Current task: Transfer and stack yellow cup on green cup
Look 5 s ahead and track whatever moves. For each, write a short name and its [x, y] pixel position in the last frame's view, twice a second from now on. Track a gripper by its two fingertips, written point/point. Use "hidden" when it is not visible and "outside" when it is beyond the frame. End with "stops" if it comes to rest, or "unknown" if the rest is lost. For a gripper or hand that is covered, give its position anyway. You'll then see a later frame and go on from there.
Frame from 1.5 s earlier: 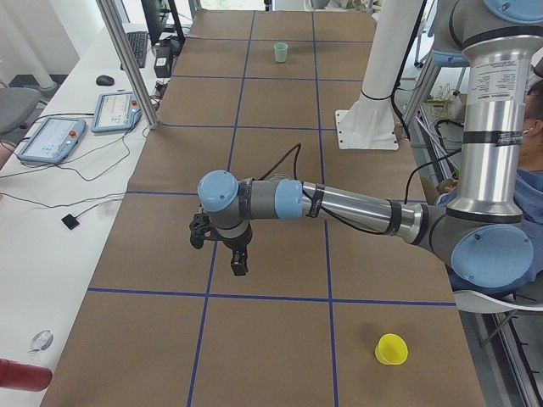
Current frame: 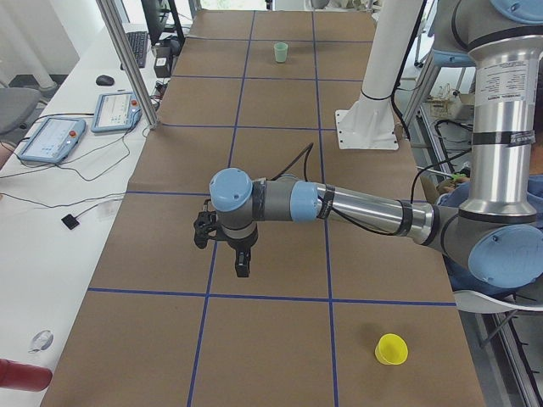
robot's left gripper: [246, 271]/[248, 241] [240, 274]/[246, 244] [239, 277]/[246, 247] [241, 269]/[245, 241] [243, 249]/[236, 225] [261, 252]/[242, 236] [290, 274]/[264, 268] [341, 307]/[311, 310] [374, 317]/[345, 324] [384, 328]/[357, 336] [387, 338]/[360, 346]

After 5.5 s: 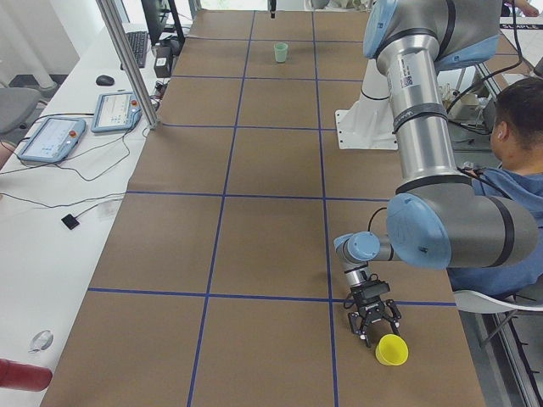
yellow cup: [391, 349] [397, 352] [403, 354] [409, 371] [417, 401] [412, 387] [407, 367] [393, 352] [368, 344] [335, 318] [293, 271]
robot's left gripper: [396, 338]/[369, 347] [403, 347]/[377, 357] [409, 353]/[384, 362] [424, 387]/[402, 394] outside outside [426, 375]/[399, 379] [418, 366]/[393, 369] [390, 365]/[366, 363] [348, 345]/[327, 336] [297, 293]/[282, 283]

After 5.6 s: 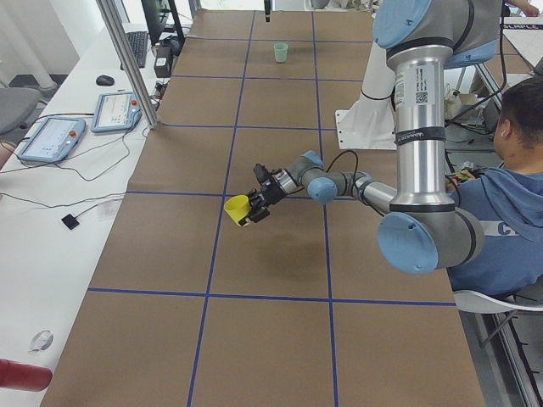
yellow cup: [238, 209] [237, 169] [236, 129] [235, 102] [237, 92] [243, 88] [258, 87] [263, 87] [265, 86] stops
robot's left gripper: [239, 223]/[235, 213] [228, 164]/[235, 155] [234, 133]/[244, 125] [230, 116]/[241, 108] [232, 103]/[245, 98] [241, 99]/[254, 94] [256, 98]/[270, 95] [260, 97]/[274, 95] [263, 97]/[276, 95] [264, 95]/[277, 93] [265, 93]/[278, 91]
robot's right gripper: [267, 24]/[267, 21] [261, 24]/[258, 20] [255, 28]/[251, 24] [249, 32]/[246, 29] [248, 38]/[246, 36] [249, 45]/[248, 43] [254, 54]/[254, 53] [261, 62]/[261, 60] [266, 74]/[266, 72] [267, 78]/[268, 75] [268, 81]/[269, 78]

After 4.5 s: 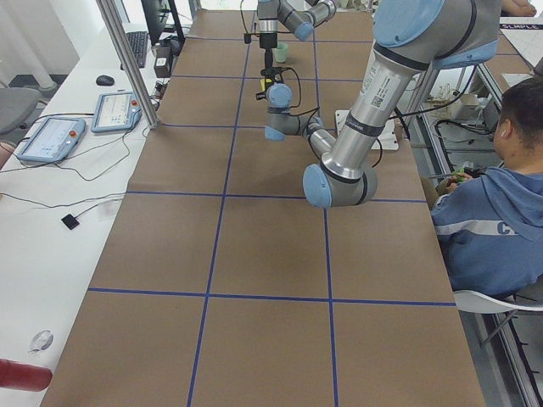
yellow cup: [267, 85] [268, 84] [269, 84] [271, 83] [269, 77] [269, 66] [272, 51] [274, 36] [278, 36] [280, 40] [280, 45]
robot's left gripper: [264, 94]/[277, 92] [265, 93]/[279, 91] [266, 92]/[280, 90] [268, 91]/[281, 89] [265, 89]/[284, 86] [264, 91]/[283, 87] [259, 95]/[278, 91] [254, 102]/[273, 96] stops
robot's right gripper: [267, 78]/[268, 75] [269, 81]/[270, 79] [270, 82]/[270, 81] [271, 82]/[271, 82] [271, 77]/[271, 77] [266, 62]/[266, 62] [262, 40]/[262, 40] [273, 33]/[274, 33] [280, 35]/[280, 34] stops

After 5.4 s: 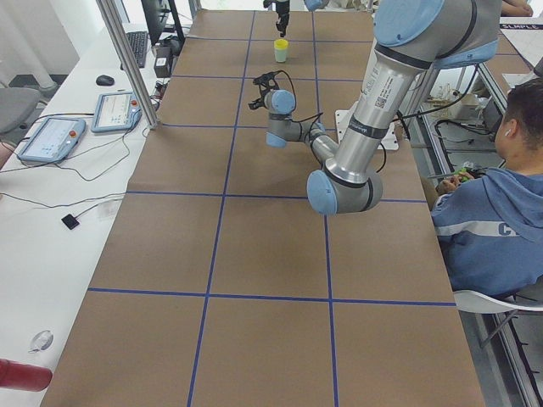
robot's left gripper: [254, 103]/[272, 95] [251, 107]/[269, 99] [221, 146]/[238, 135] [199, 198]/[211, 178] [204, 262]/[214, 236] [212, 301]/[224, 272] [221, 309]/[228, 279] [228, 299]/[232, 269] [234, 292]/[239, 263] [235, 291]/[240, 262] [240, 283]/[244, 254]
robot's right gripper: [281, 39]/[282, 38] [279, 39]/[284, 34] [274, 30]/[279, 25] [267, 26]/[272, 21] [265, 20]/[269, 14] [265, 16]/[269, 10] stops

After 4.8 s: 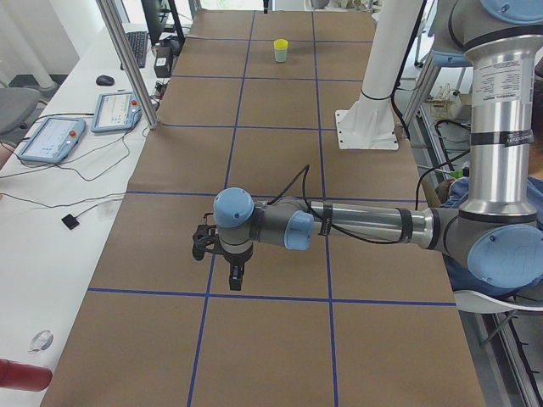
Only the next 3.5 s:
robot's left gripper: [238, 284]/[242, 255] [245, 280]/[249, 251] [248, 277]/[252, 248] [249, 272]/[254, 243] [250, 271]/[255, 243] [250, 269]/[255, 241] [246, 279]/[252, 252] [248, 283]/[254, 255]

